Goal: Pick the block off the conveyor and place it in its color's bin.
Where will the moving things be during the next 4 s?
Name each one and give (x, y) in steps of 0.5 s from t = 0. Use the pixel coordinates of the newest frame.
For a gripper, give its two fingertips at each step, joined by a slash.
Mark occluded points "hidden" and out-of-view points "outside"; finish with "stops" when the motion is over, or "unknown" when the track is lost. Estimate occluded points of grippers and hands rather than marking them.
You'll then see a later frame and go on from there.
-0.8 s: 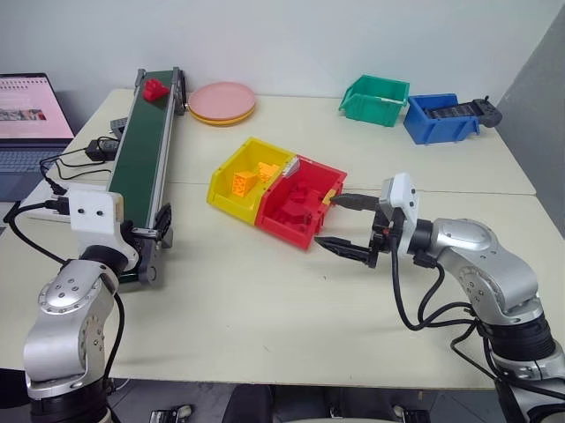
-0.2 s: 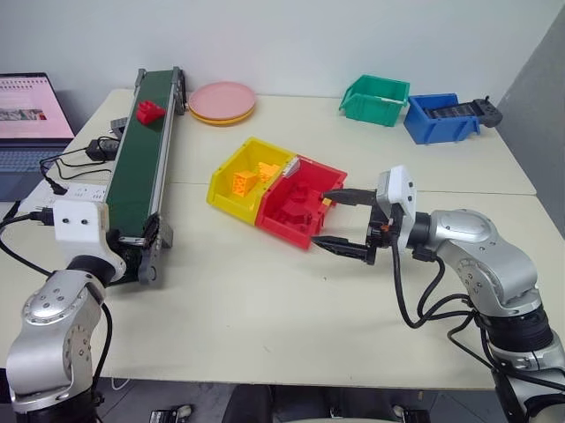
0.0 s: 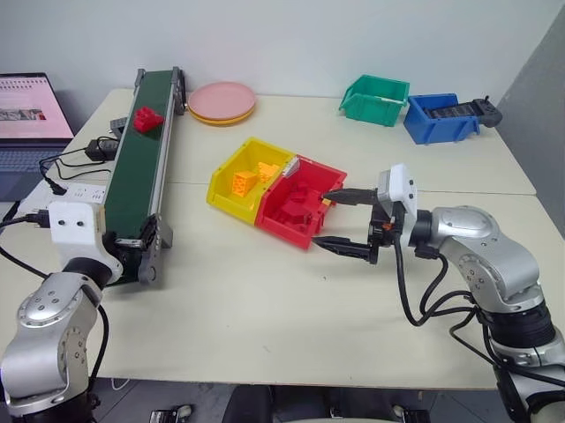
red block: (147, 120) (142, 145) (136, 172) (127, 206) (129, 230) (176, 205) (236, 192) (285, 194) (288, 190)
left gripper: (95, 217)/(154, 217) (99, 220)/(157, 221) (99, 222)/(156, 225) (95, 223)/(149, 228) (111, 221)/(152, 228) (178, 187)/(203, 198) (247, 172)/(261, 185) (292, 175)/(307, 195) (290, 162)/(312, 192)
right gripper: (320, 196)/(312, 239) (318, 200)/(312, 247) (317, 203)/(313, 252) (318, 205)/(313, 254) (321, 205)/(316, 255) (334, 197)/(325, 246) (357, 196)/(342, 243) (381, 203)/(360, 246) (384, 204)/(362, 247)

